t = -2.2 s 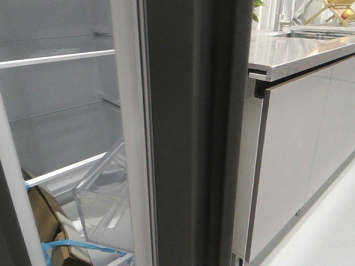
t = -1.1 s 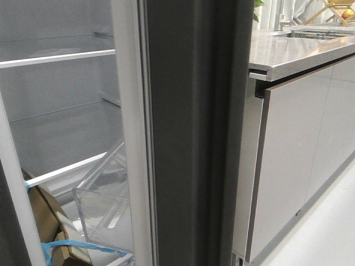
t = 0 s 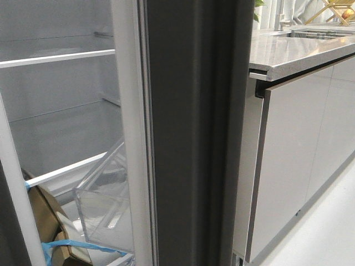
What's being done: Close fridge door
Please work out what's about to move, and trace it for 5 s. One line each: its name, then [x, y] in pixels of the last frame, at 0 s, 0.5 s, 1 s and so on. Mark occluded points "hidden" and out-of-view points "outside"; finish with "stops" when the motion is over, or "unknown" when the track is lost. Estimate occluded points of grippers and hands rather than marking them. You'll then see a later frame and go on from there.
dark gray fridge door: [177, 133] [177, 133] [175, 133] [156, 132] [144, 131] [129, 130] [123, 130] stops

